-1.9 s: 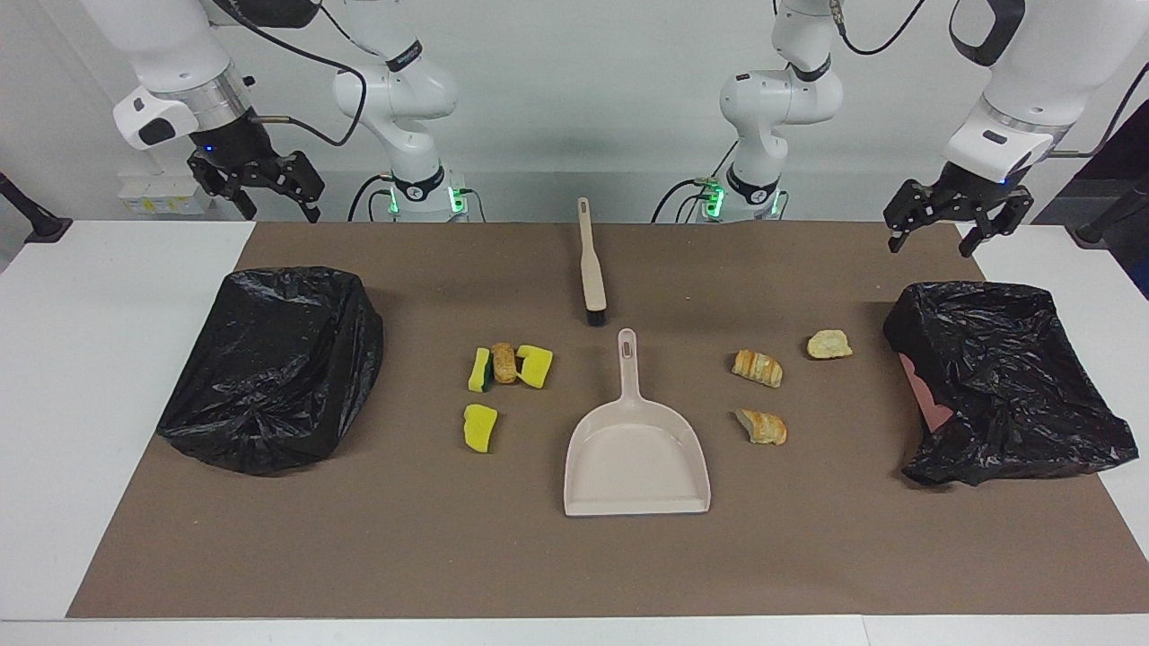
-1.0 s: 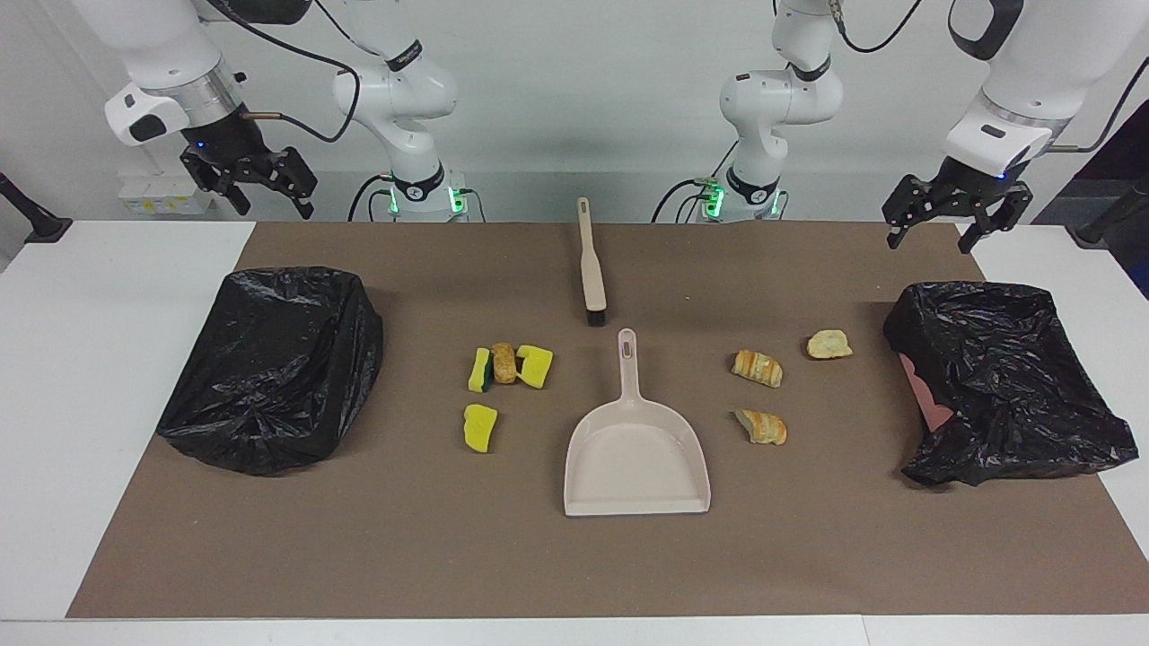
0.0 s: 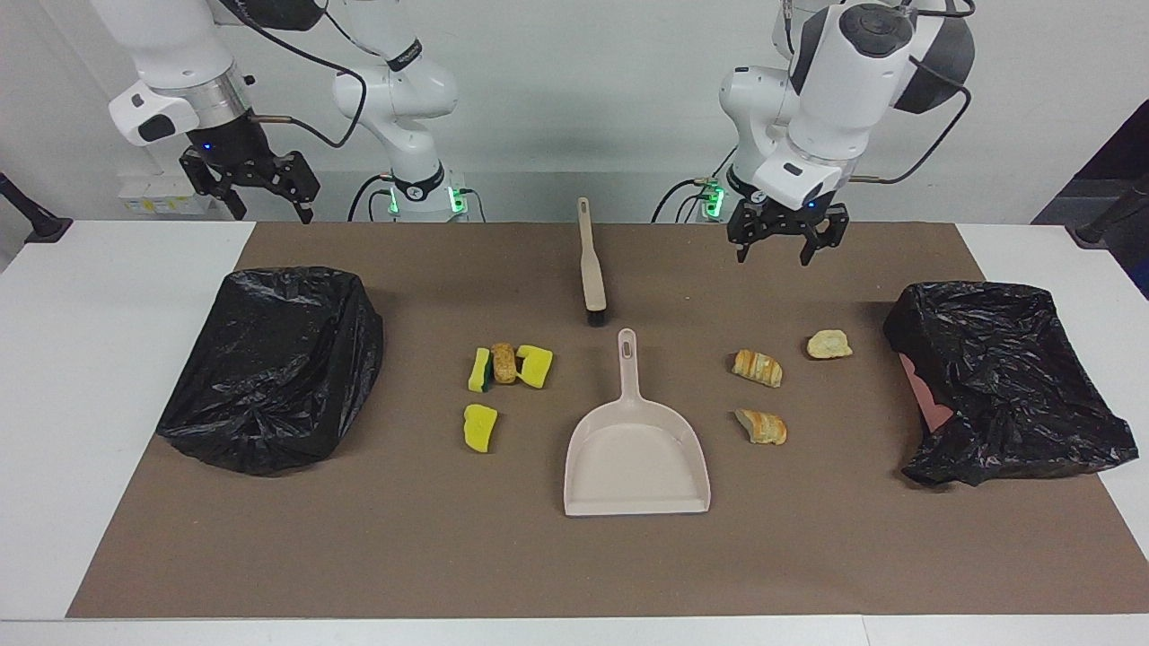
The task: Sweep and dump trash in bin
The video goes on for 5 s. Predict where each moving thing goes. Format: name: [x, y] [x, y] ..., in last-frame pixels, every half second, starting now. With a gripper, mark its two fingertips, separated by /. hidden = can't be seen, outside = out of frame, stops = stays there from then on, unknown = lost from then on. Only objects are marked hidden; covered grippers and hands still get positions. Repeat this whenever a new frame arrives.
beige hand brush: [591, 267] [591, 267] [591, 267] [591, 267] [591, 267] [591, 269] [632, 269] [714, 268] [792, 279] [837, 289] [847, 298]
robot's left gripper: [747, 258]/[805, 261] [686, 249]/[738, 250] [614, 248]/[660, 248] [569, 240]/[612, 241] [562, 232]/[597, 233] [580, 240]/[594, 240] [610, 239]/[622, 237] [691, 226]/[703, 223] [756, 250]/[767, 244] [799, 258]/[809, 252] [808, 270]/[818, 263]
robot's right gripper: [243, 216]/[305, 220] [243, 217]/[305, 220] [245, 217]/[307, 221] [245, 217]/[307, 221] [245, 217]/[307, 221] [253, 217]/[316, 220] [291, 229]/[354, 228] [380, 277]/[439, 274] [482, 325]/[537, 319] [559, 350]/[612, 346] [601, 366]/[652, 358]

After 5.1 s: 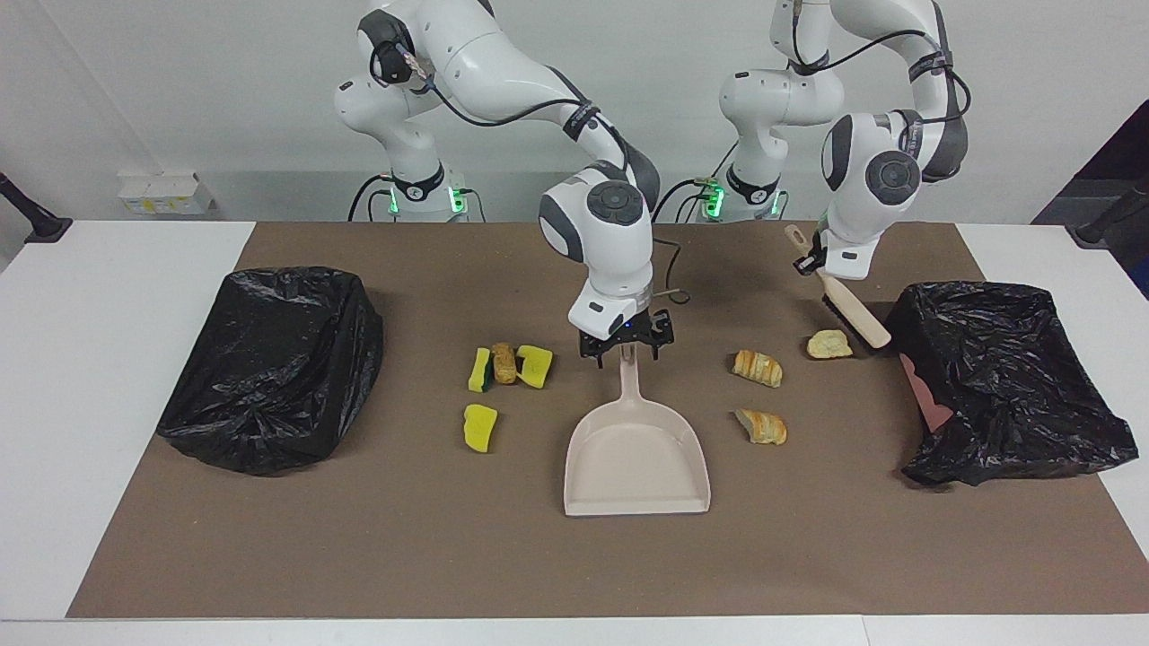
beige hand brush: [847, 300] [828, 310] [799, 319] [793, 323] [808, 318] [824, 318] [805, 323] [765, 330] [716, 336] [692, 333] [726, 337]
beige dustpan: [636, 445] [636, 445] [637, 447] [626, 439] [614, 405] [621, 382] [626, 374] stops
striped croissant piece: [758, 368] [758, 368] [746, 369] [741, 370] [740, 370] [740, 370] [740, 370] [708, 365] [676, 361] [651, 353] [647, 353]
pale bread piece: [828, 345] [821, 350] [792, 363] [784, 369] [783, 370] [783, 370] [783, 370] [749, 371] [700, 383] [662, 377] [659, 377]
robot's left gripper: [808, 271]/[818, 264] [793, 281]/[803, 274] [763, 290]/[773, 284] [757, 294]/[768, 289] [780, 287]/[791, 282] [796, 286]/[808, 282] [783, 290]/[795, 287] [740, 297]/[752, 294] [689, 304]/[700, 302] [663, 295]/[675, 295] [702, 294]/[715, 294]
robot's right gripper: [602, 366]/[652, 358] [599, 367]/[648, 360] [613, 370]/[630, 367] [595, 360]/[612, 357] [549, 328]/[563, 317] [545, 346]/[552, 332] stops

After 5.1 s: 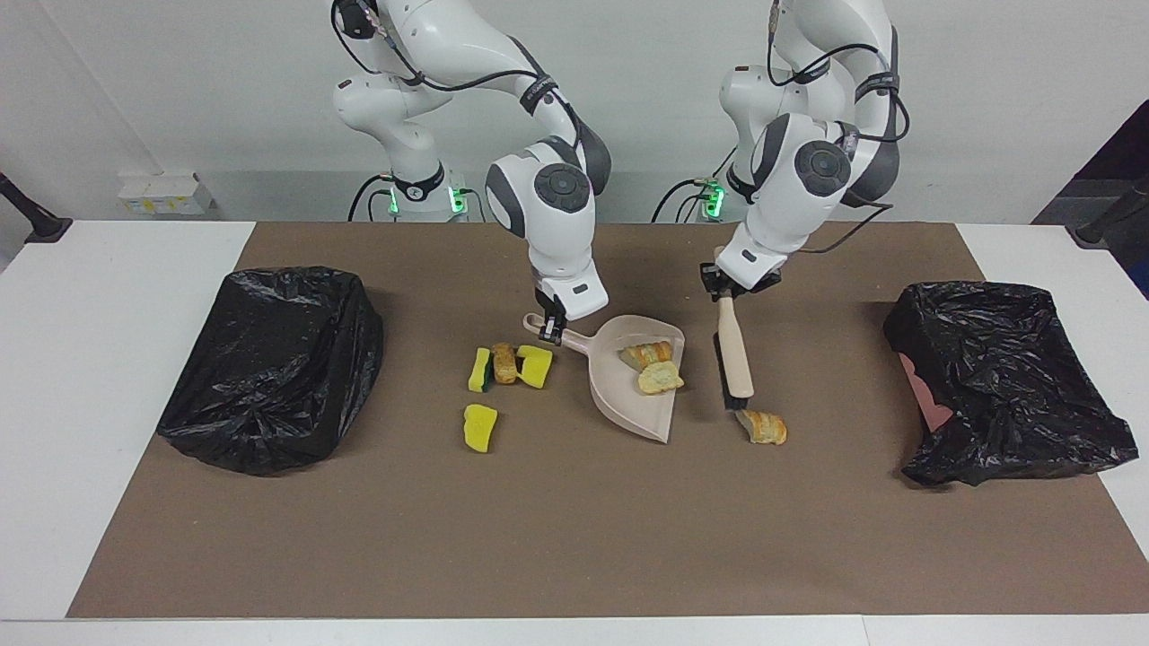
beige hand brush: [731, 337] [806, 387] [823, 408] [748, 379] [690, 354] [700, 345] [731, 331] [709, 310] [665, 283] [641, 269] [639, 269]
beige dustpan: [627, 373] [630, 371] [632, 370] [633, 370] [634, 370] [627, 369] [593, 364] [515, 344] [398, 319] [282, 294] [224, 283]
striped croissant piece: [646, 353] [651, 351] [653, 350] [654, 350] [655, 350] [648, 351] [616, 346] [544, 329] [433, 307] [320, 281] [266, 272]
pale bread piece: [659, 377] [663, 374] [664, 373] [652, 372] [632, 369] [618, 367] [583, 361] [504, 341] [388, 315] [274, 289] [227, 280]
striped croissant piece: [761, 427] [761, 427] [761, 427] [712, 411] [653, 395] [640, 395] [603, 391] [518, 375] [399, 351] [288, 323] [238, 315]
robot's left gripper: [717, 299]/[730, 299] [812, 348]/[827, 349] [815, 368]/[829, 370] [745, 339]/[758, 342] [690, 313]/[702, 317] [697, 308]/[709, 311] [725, 292]/[738, 293] [692, 280]/[704, 279] [640, 249]/[651, 248] [624, 242]/[635, 241] [625, 245]/[641, 244]
robot's right gripper: [554, 344]/[559, 331] [556, 342]/[561, 329] [560, 340]/[565, 326] [561, 339]/[567, 326] [561, 339]/[567, 326] [561, 339]/[567, 325] [520, 324]/[528, 310] [435, 290]/[447, 277] [321, 254]/[337, 242] [189, 236]/[204, 223] [125, 222]/[142, 210]

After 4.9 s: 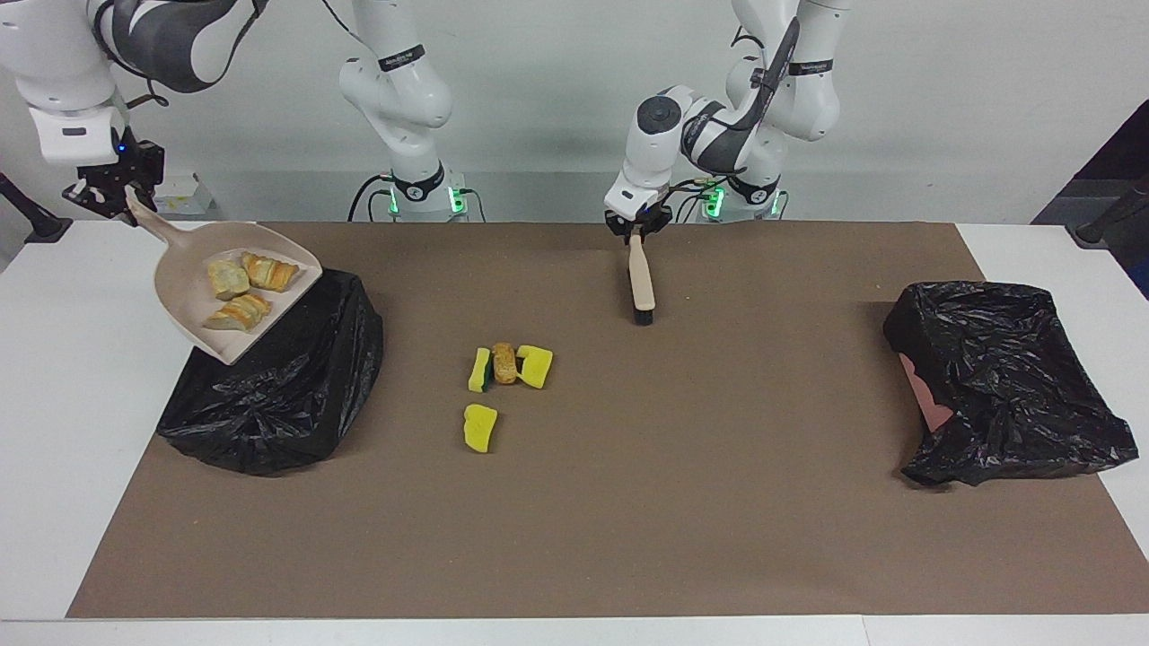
beige dustpan: [228, 282] [204, 289] [189, 286] [192, 252] [292, 284] [397, 332] [496, 380] [593, 422] [651, 447] stops
striped croissant piece: [269, 271] [250, 276] [278, 297] [269, 306] stops
pale bread piece: [228, 278] [223, 294] [263, 326] [249, 337] stops
striped croissant piece: [237, 312] [246, 328] [295, 330] stops
robot's left gripper: [624, 243]/[638, 242] [626, 264]/[666, 261] [667, 282]/[714, 281] [754, 273]/[810, 277] [828, 255]/[891, 260] [869, 247]/[936, 254] [869, 249]/[936, 256] [868, 249]/[935, 256] [865, 247]/[932, 254] [864, 251]/[931, 258] [832, 284]/[898, 294]
robot's right gripper: [131, 223]/[147, 211] [103, 229]/[118, 216] [92, 232]/[103, 217] [88, 191]/[101, 176] [207, 202]/[225, 192] [346, 237]/[366, 232] [485, 303]/[504, 300] [588, 346]/[606, 344] [637, 372]/[654, 372] [641, 375]/[658, 374] [630, 375]/[663, 374]

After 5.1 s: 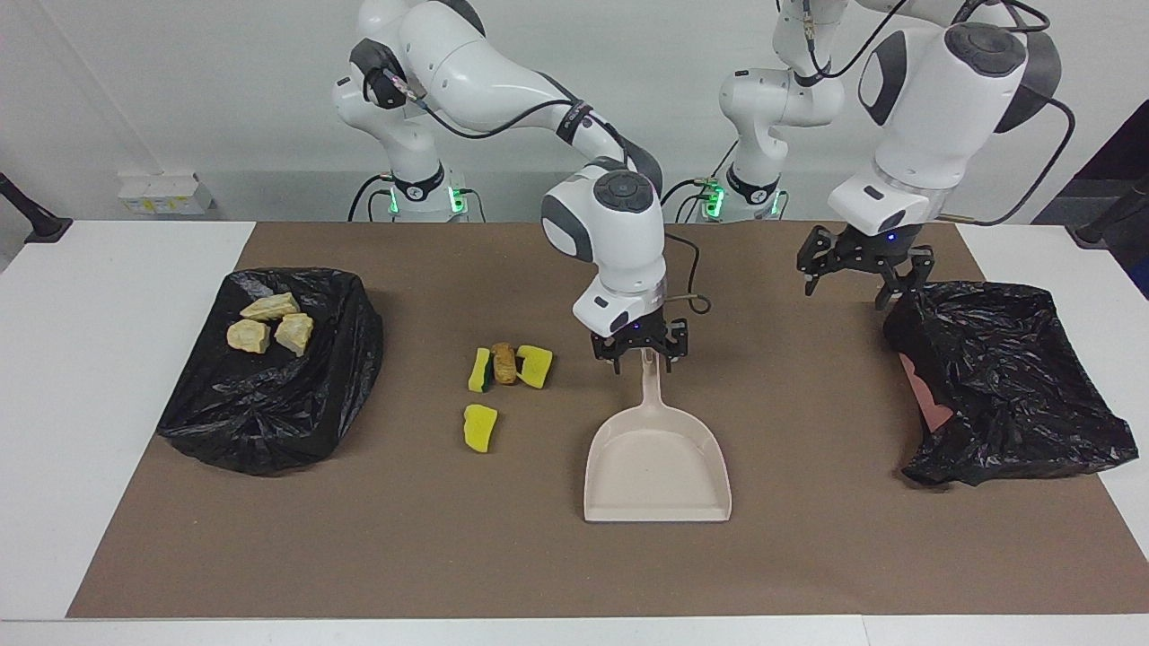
beige hand brush: [636, 267] [636, 267] [636, 267] [636, 267] [636, 267] [634, 267] [632, 266] [619, 262] [558, 274] [490, 299] [433, 327]
beige dustpan: [655, 450] [655, 450] [655, 450] [655, 450] [657, 451] [660, 453] [667, 451] [678, 432] [683, 405] [676, 384] [663, 368]
robot's left gripper: [811, 292]/[876, 304] [729, 331]/[789, 341] [670, 365]/[725, 370] [633, 371]/[683, 373] [635, 380]/[674, 381] [646, 383]/[663, 383] [667, 379]/[685, 381] [730, 364]/[745, 375] [757, 362]/[765, 376] [751, 352]/[758, 366] [728, 341]/[733, 354]
robot's right gripper: [620, 372]/[664, 371] [593, 326]/[646, 327] [606, 240]/[651, 238] [613, 215]/[654, 215] [612, 222]/[652, 222] [617, 224]/[647, 223] [625, 225]/[636, 224] [613, 222]/[625, 222] [559, 211]/[572, 212] [461, 256]/[475, 259] [431, 271]/[445, 273]

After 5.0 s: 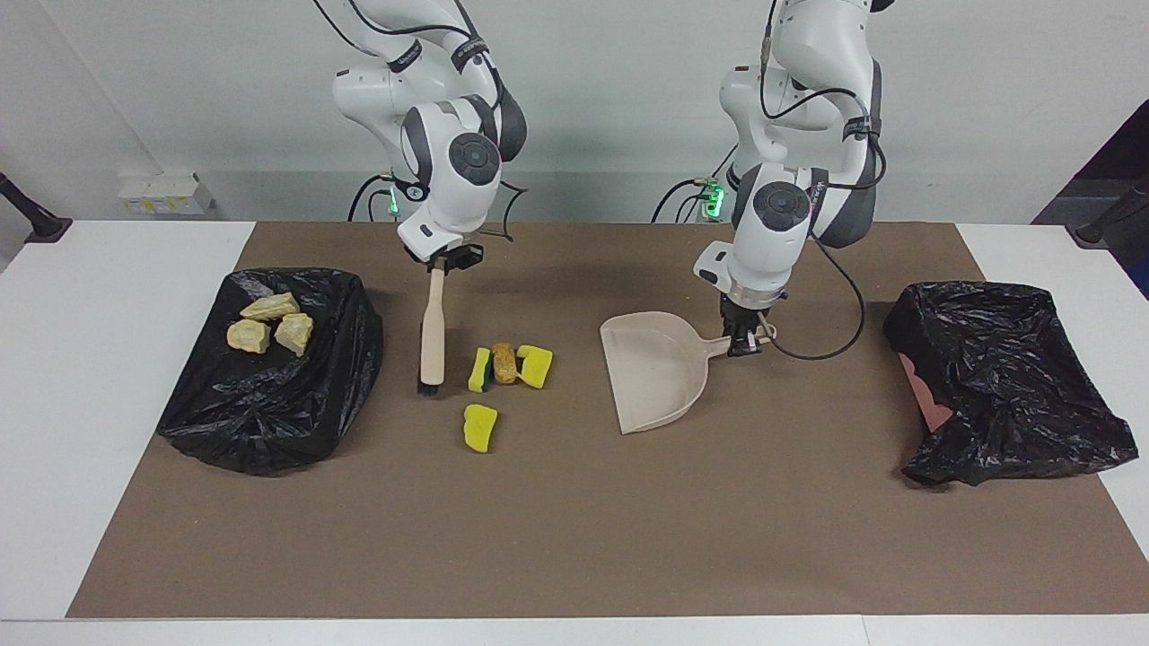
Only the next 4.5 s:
beige hand brush: [433, 327] [511, 339] [583, 353] [583, 340] [557, 322] [554, 321] [578, 327] [583, 330] [505, 339] [424, 388]
yellow and green sponge piece: [481, 370] [530, 377] [608, 390] [639, 388] [654, 388] stops
small brown bread roll: [505, 362] [540, 356] [601, 343] [611, 342] [607, 340] [605, 339] [620, 338] [641, 336] stops
yellow sponge piece: [535, 364] [570, 364] [632, 363] [641, 360] [647, 355] [650, 353] [660, 355] [675, 357] stops
robot's right gripper: [431, 271]/[445, 273] [491, 287]/[504, 288] [567, 301]/[579, 299] [616, 294]/[628, 291] [557, 266]/[570, 264] [522, 266]/[535, 265] [587, 283]/[600, 281] [577, 270]/[590, 269] [495, 271]/[509, 271] [399, 324]/[415, 323]

